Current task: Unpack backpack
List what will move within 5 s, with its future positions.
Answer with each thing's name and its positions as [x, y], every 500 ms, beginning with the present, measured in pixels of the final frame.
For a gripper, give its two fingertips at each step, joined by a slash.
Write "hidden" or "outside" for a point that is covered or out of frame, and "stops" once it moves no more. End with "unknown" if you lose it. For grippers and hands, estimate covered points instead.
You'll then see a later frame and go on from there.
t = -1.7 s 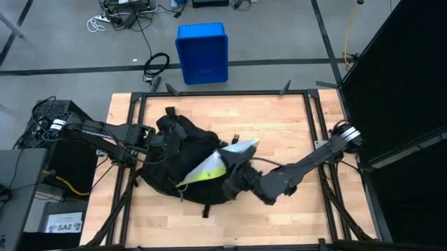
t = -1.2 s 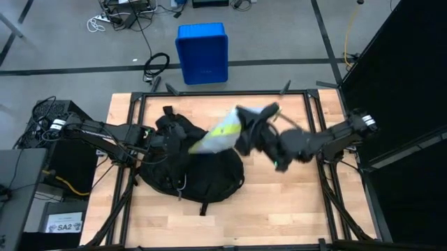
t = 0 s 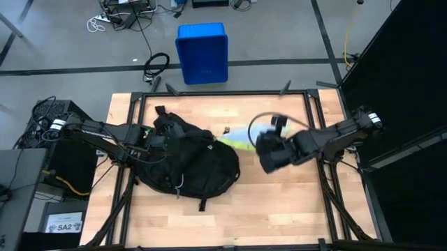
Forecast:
black backpack: [187, 160] [186, 158] [186, 158] [186, 158] [191, 155] [194, 154] [197, 156] [201, 159] [204, 162] stops
clear pouch with yellow edge: [253, 139] [252, 150] [250, 149] [249, 148] [253, 148] [256, 149] [258, 149] stops
white cable: [180, 183] [180, 181] [180, 181] [180, 181] [183, 177] [184, 177] [185, 180] [189, 183] [192, 185] [194, 186] [197, 187]
left gripper: [182, 151]/[182, 153] [182, 151]/[182, 153] [182, 151]/[182, 153] [182, 151]/[182, 153] [191, 151]/[191, 154] [200, 157]/[200, 159] [207, 162]/[206, 165] [208, 163]/[207, 166] [210, 164]/[209, 167] [209, 167]/[208, 170] [204, 172]/[203, 175]
right gripper: [262, 132]/[264, 135] [268, 157]/[268, 160] [262, 154]/[262, 161] [255, 151]/[256, 161] [222, 161]/[224, 173] [206, 165]/[208, 176] [203, 164]/[205, 174] [202, 166]/[203, 175] [205, 168]/[206, 175] [210, 173]/[211, 178] [209, 180]/[210, 184]

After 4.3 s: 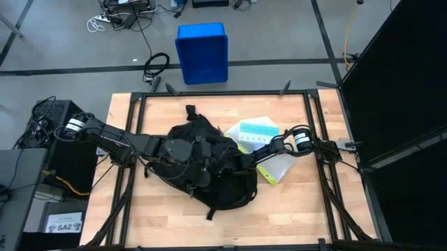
black backpack: [205, 164] [204, 165] [203, 166] [201, 167] [196, 167] [195, 167] [195, 167] [192, 176] [189, 186] [185, 197] [185, 198]
white cable: [193, 186] [195, 187] [198, 187] [211, 183] [251, 169] [266, 170] [269, 166] stops
left gripper: [211, 165]/[210, 168] [206, 170]/[205, 173] [201, 175]/[201, 178] [196, 177]/[196, 179] [193, 172]/[194, 174] [194, 171]/[195, 175] [195, 169]/[197, 179] [189, 176]/[191, 185] [182, 185]/[183, 192] [175, 194]/[175, 198] [175, 195]/[174, 198]
right gripper: [210, 169]/[212, 175] [209, 177]/[210, 182] [208, 185]/[209, 188] [220, 182]/[221, 185] [254, 159]/[254, 161] [257, 158]/[256, 163] [235, 165]/[235, 177] [225, 171]/[227, 184] [218, 176]/[221, 191] [211, 182]/[215, 197] [210, 185]/[212, 196]

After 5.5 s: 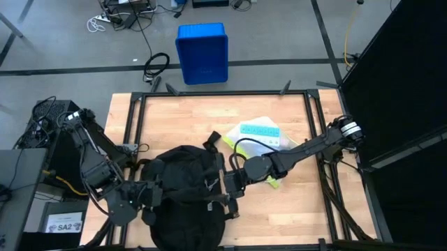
black backpack: [185, 198] [190, 193] [195, 188] [200, 178] [197, 173] [194, 172] [193, 172] [191, 172] stops
left gripper: [175, 194]/[175, 197] [185, 187]/[185, 191] [195, 181]/[196, 184] [203, 178]/[203, 182] [205, 177]/[205, 181] [202, 180]/[202, 191] [191, 178]/[196, 198] [181, 181]/[192, 198] [173, 177]/[177, 194] [165, 174]/[163, 189] [165, 171]/[158, 185]
right gripper: [210, 188]/[211, 193] [215, 198]/[216, 202] [220, 208]/[221, 211] [212, 197]/[213, 199] [209, 183]/[210, 186] [206, 181]/[207, 183] [207, 179]/[208, 182] [209, 177]/[210, 180] [209, 180]/[210, 182] [209, 182]/[210, 185] [209, 183]/[210, 186]

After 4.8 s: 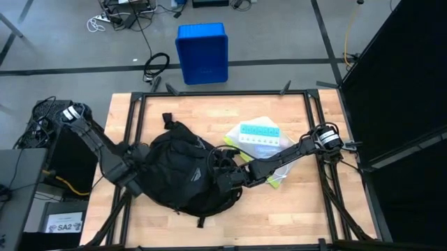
black backpack: [189, 172] [188, 172] [188, 172] [188, 172] [188, 170] [188, 161] [188, 156] [191, 168] [191, 168] [187, 166] [183, 164]
left gripper: [161, 172]/[154, 187] [169, 170]/[162, 181] [172, 169]/[169, 175] [176, 166]/[173, 170] [178, 162]/[177, 165] [178, 154]/[177, 157] [181, 151]/[180, 154] [190, 160]/[186, 165] [188, 156]/[178, 175] [191, 167]/[188, 190] [207, 189]/[206, 209]

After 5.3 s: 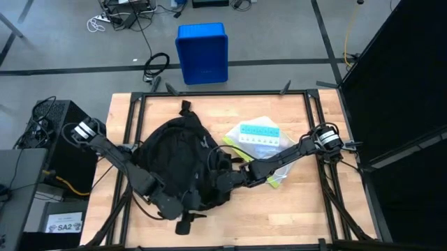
left gripper: [209, 195]/[207, 216] [205, 202]/[206, 208] [206, 220]/[205, 231] [201, 209]/[202, 216] [197, 197]/[199, 201] [194, 188]/[197, 191] [193, 182]/[196, 184] [196, 176]/[198, 181] [201, 172]/[204, 179] [204, 168]/[205, 176] [205, 163]/[205, 175]

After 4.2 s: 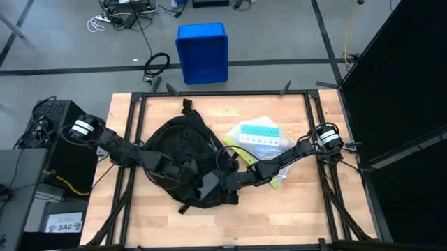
black backpack: [189, 161] [190, 162] [192, 162] [193, 162] [193, 162] [192, 162] [192, 158] [195, 155] [201, 157] stops
left gripper: [204, 171]/[205, 176] [205, 166]/[205, 175] [206, 162]/[205, 175] [207, 157]/[205, 175] [212, 177]/[209, 196] [216, 181]/[216, 193] [213, 173]/[215, 178] [211, 164]/[213, 167] [212, 157]/[213, 160] stops
right gripper: [213, 183]/[214, 186] [214, 183]/[214, 185] [214, 182]/[215, 185] [214, 181]/[215, 184] [214, 181]/[215, 184] [214, 181]/[215, 184] [214, 181]/[215, 184] [214, 181]/[216, 187] [216, 184]/[220, 196] [213, 189]/[217, 202] [205, 190]/[209, 201]

